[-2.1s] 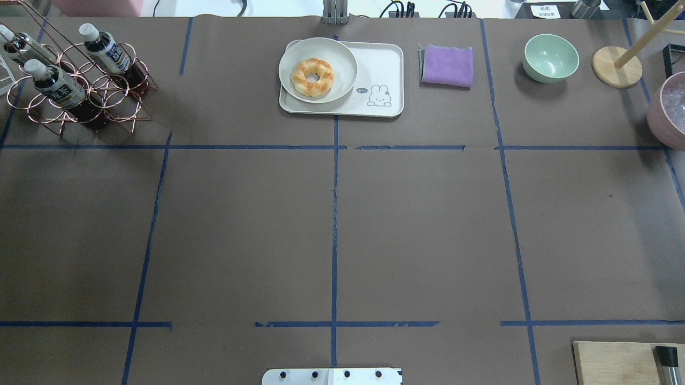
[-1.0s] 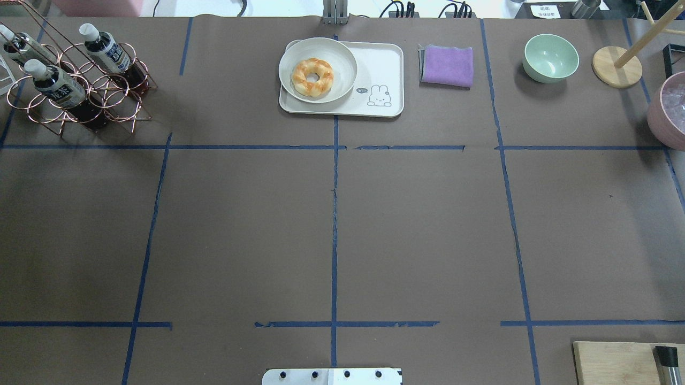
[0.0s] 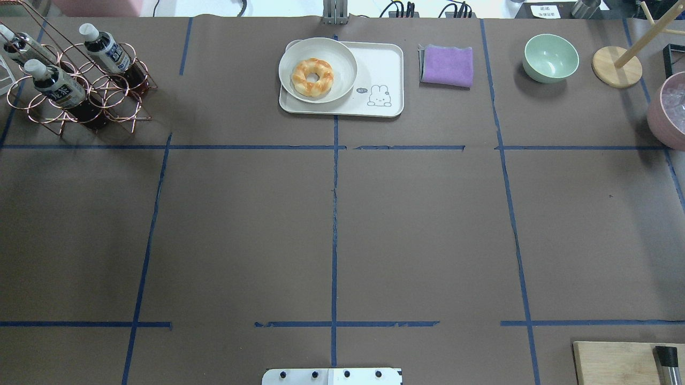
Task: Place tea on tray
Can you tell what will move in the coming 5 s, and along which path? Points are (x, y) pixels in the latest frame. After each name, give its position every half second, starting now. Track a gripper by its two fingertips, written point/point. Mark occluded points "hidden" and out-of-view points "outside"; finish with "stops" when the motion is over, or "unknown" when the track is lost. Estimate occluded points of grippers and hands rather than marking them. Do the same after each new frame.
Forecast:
dark tea bottle with white cap: (70, 97) (70, 97) (70, 97) (70, 97) (70, 97) (70, 97) (70, 97) (70, 97) (71, 95) (65, 87) (52, 78)
robot's left gripper: outside outside/(33, 95) (7, 71)/(46, 71) (18, 66)/(51, 67) (21, 67)/(53, 67) (23, 69)/(54, 69) (27, 72)/(57, 72) (31, 73)/(54, 73) (35, 72)/(50, 72) (31, 62)/(46, 63) (8, 43)/(25, 43)

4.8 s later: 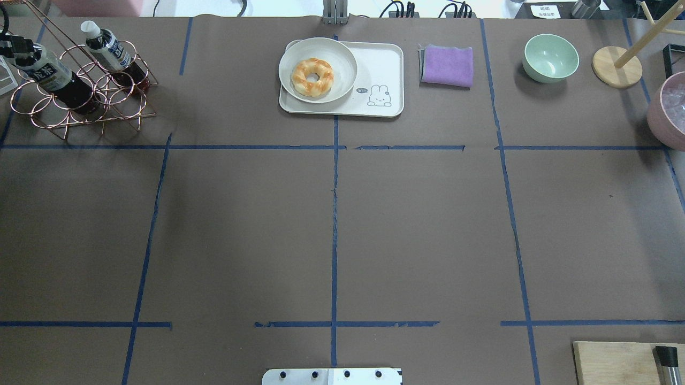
dark tea bottle with white cap: (58, 81) (42, 73) (26, 64) (49, 73) (125, 103) (167, 120) hidden hidden hidden hidden (320, 176)
robot's left gripper: (15, 49)/(31, 49) (4, 39)/(21, 40) outside outside (61, 54)/(81, 56) (188, 114)/(207, 114) (275, 147)/(292, 145) (308, 153)/(325, 152) (311, 155)/(328, 154) (301, 159)/(342, 157) (245, 156)/(298, 162)

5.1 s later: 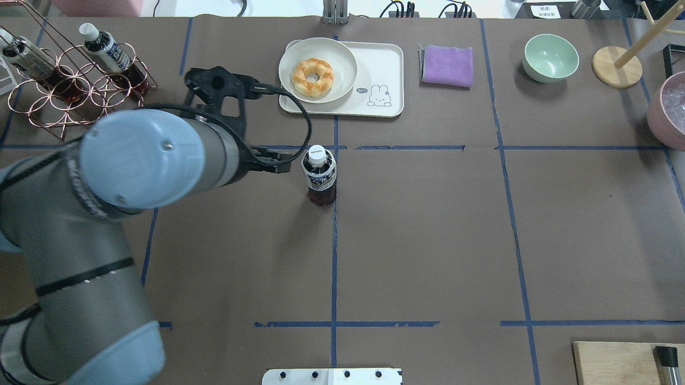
robot's left gripper: (220, 154)/(272, 163) (76, 139)/(126, 156) outside outside outside stops
robot's right gripper: outside outside outside outside outside (571, 103)/(615, 103) (419, 119)/(468, 127) (316, 127)/(368, 135) (300, 137)/(347, 140) (293, 144)/(333, 143) (295, 149)/(335, 148)

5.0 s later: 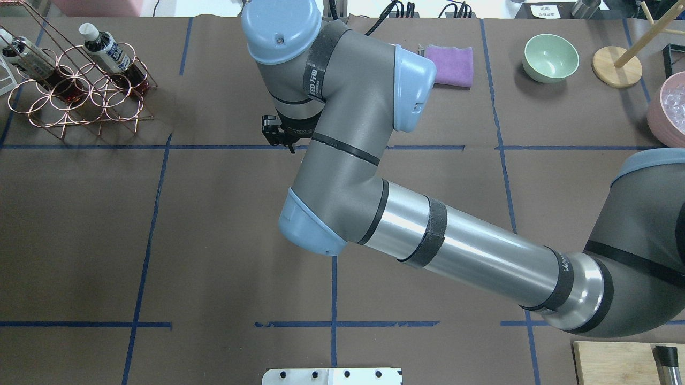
robot's right gripper: (295, 149)/(334, 147) (298, 154)/(336, 151) (303, 156)/(332, 154) (306, 156)/(323, 155) (313, 122)/(331, 121) (353, 59)/(370, 58) (368, 38)/(384, 38) (375, 38)/(390, 38) (376, 39)/(392, 39) (364, 35)/(404, 34) (383, 6)/(428, 10)

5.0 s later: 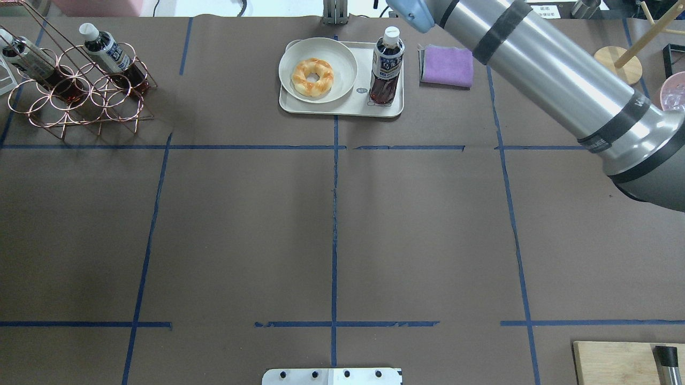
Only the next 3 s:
robot's right gripper: (380, 7)/(425, 11) (492, 19)/(537, 16) (662, 82)/outside outside outside stops

